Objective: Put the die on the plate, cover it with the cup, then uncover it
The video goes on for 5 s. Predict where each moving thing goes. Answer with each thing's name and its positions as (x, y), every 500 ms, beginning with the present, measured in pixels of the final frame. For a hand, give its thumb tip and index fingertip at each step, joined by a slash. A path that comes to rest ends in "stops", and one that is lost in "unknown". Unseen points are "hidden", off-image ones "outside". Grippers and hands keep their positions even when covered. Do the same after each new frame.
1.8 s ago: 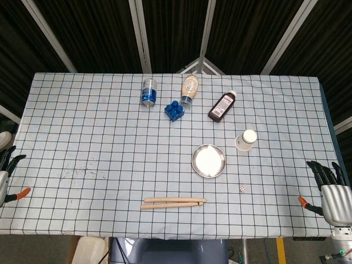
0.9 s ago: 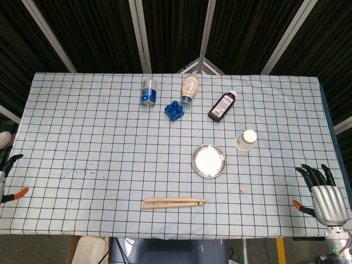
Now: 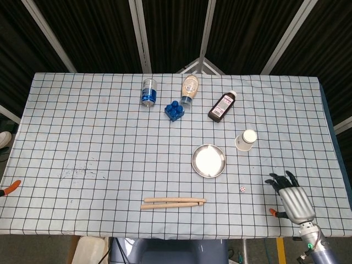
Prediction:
small white die: (243, 190) (243, 190) (243, 190) (243, 190) (243, 190) (242, 189) (243, 188) (242, 188) (241, 185) (223, 178) (207, 171)
left robot hand: (20, 181)/(9, 148) (21, 180)/(9, 147) (22, 180)/(12, 147) (24, 180)/(14, 147) (25, 180)/(17, 147) (25, 179)/(17, 147) (26, 179)/(18, 147) (26, 179)/(18, 147) (25, 179)/(17, 147) stops
right robot hand: (270, 210)/(266, 182) (248, 200)/(243, 180) (243, 194)/(240, 182) (244, 193)/(241, 185) (243, 193)/(240, 185) (241, 192)/(239, 185) (243, 191)/(241, 185) (243, 191)/(240, 185) (242, 188)/(240, 182) (224, 181)/(221, 175) (209, 174)/(206, 168)

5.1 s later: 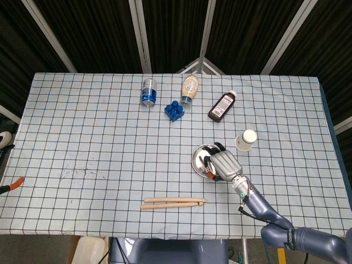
small white die: (207, 169) (210, 164) (211, 162) stops
right robot hand: (208, 173)/(206, 167) (212, 168)/(210, 162) (212, 165)/(210, 159) (212, 169)/(206, 147) (216, 169)/(206, 138) (233, 156)/(225, 122) (248, 148)/(243, 114) (251, 148)/(246, 119) (251, 147)/(246, 123) (250, 144)/(246, 127) (248, 144)/(246, 128)

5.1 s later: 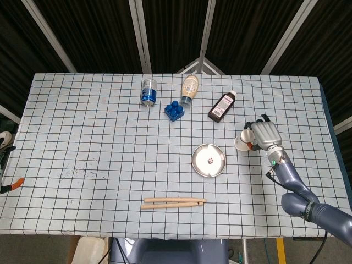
white paper cup: (245, 140) (239, 139) (218, 159) (209, 162) (212, 161) (207, 159) (208, 155) (215, 159) (207, 163) (212, 157) (213, 157)
right robot hand: (248, 144)/(245, 129) (244, 144)/(240, 128) (224, 164)/(218, 147) (214, 167)/(208, 151) (217, 166)/(211, 150) (212, 163)/(206, 147) (213, 159)/(207, 144) (220, 164)/(215, 148) (212, 168)/(205, 152) (218, 161)/(212, 146) (219, 161)/(213, 146)

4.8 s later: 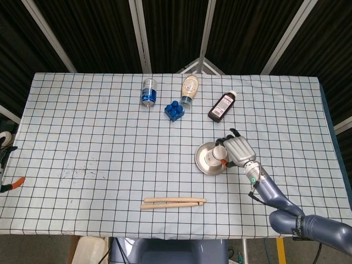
white paper cup: (216, 156) (209, 159) (212, 155) (218, 157) (217, 155) (216, 153) (228, 150) (250, 138) (265, 143) (265, 146) (265, 146)
round metal plate: (212, 158) (210, 160) (211, 158) (216, 157) (216, 156) (216, 153) (221, 152) stops
right robot hand: (222, 160)/(217, 145) (215, 164)/(208, 148) (217, 160)/(211, 145) (223, 162)/(217, 147) (222, 160)/(217, 144) (222, 158)/(217, 142) (234, 156)/(228, 139) (256, 144)/(252, 128) (270, 148)/(267, 132) (270, 150)/(267, 135) (275, 156)/(271, 124)

